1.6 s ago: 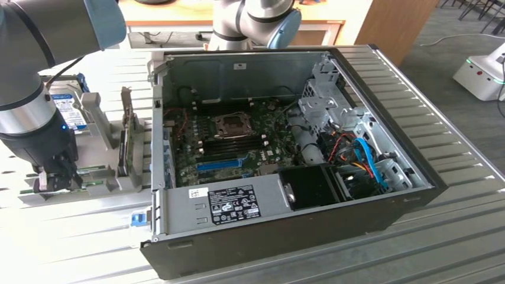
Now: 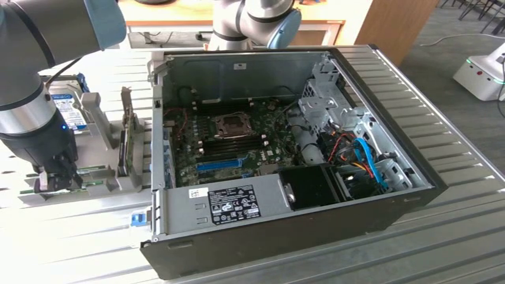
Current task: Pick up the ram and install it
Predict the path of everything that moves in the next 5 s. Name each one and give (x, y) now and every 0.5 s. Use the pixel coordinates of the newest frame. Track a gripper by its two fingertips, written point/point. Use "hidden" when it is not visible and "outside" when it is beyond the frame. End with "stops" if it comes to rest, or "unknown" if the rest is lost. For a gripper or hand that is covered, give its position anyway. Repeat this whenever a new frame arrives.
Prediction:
green RAM stick: (62, 190) (62, 190) (62, 190) (62, 190) (62, 189) (61, 188) (60, 187) (59, 185) (58, 183) (57, 181) (54, 178)
black robot gripper: (74, 189)/(75, 186) (74, 189)/(75, 186) (74, 189)/(75, 186) (74, 189)/(75, 186) (74, 188)/(74, 185) (73, 187)/(74, 184) (72, 186)/(73, 183) (71, 184)/(71, 181) (69, 182)/(70, 179) (68, 180)/(69, 177) (66, 178)/(67, 175)

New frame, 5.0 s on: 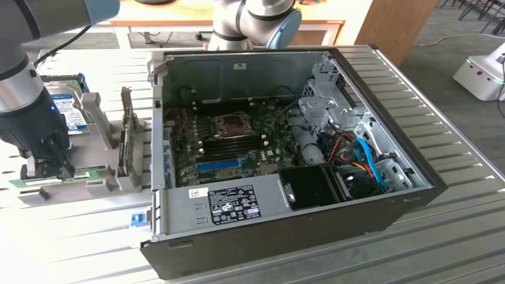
green RAM stick: (54, 178) (53, 176) (50, 173) (47, 170) (44, 166) (42, 162) (39, 159) (36, 155) (33, 151) (30, 147) (27, 142)
black robot gripper: (66, 178)/(67, 175) (64, 175)/(65, 172) (61, 172)/(62, 169) (58, 169)/(59, 166) (56, 165)/(57, 162) (53, 162)/(54, 159) (50, 157)/(51, 154) (47, 153)/(48, 150) (44, 149)/(45, 146) (40, 144)/(42, 141) (37, 140)/(38, 137)

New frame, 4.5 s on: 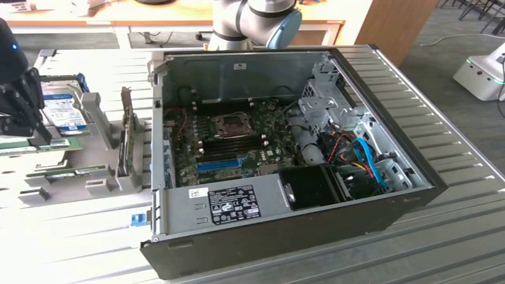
green RAM stick: (30, 147) (27, 142) (24, 138) (21, 133) (18, 128) (15, 125) (14, 122) (13, 120) (11, 118) (11, 116) (16, 115)
black robot gripper: (40, 144)/(42, 141) (37, 140)/(38, 137) (33, 136)/(35, 133) (29, 131)/(31, 128) (25, 126)/(27, 122) (21, 121)/(24, 118) (19, 119)/(22, 116) (18, 116)/(20, 113) (16, 114)/(18, 111) (15, 112)/(18, 109) (21, 111)/(23, 108)

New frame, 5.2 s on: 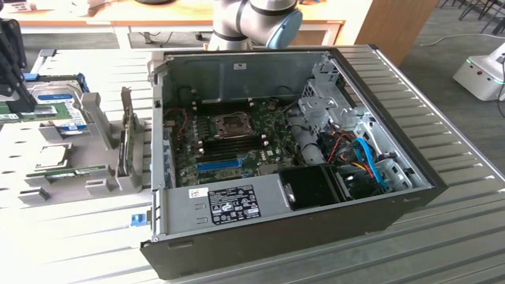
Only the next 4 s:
green RAM stick: (17, 115) (28, 114) (39, 113) (50, 112) (61, 111) (72, 110) (83, 109) (94, 108) (106, 107)
black robot gripper: (23, 111)/(25, 108) (34, 111)/(36, 107) (46, 110)/(47, 107) (58, 109)/(60, 106) (71, 108)/(73, 105) (84, 107)/(86, 104) (97, 106)/(99, 103) (110, 105)/(111, 102) (122, 104)/(123, 101)

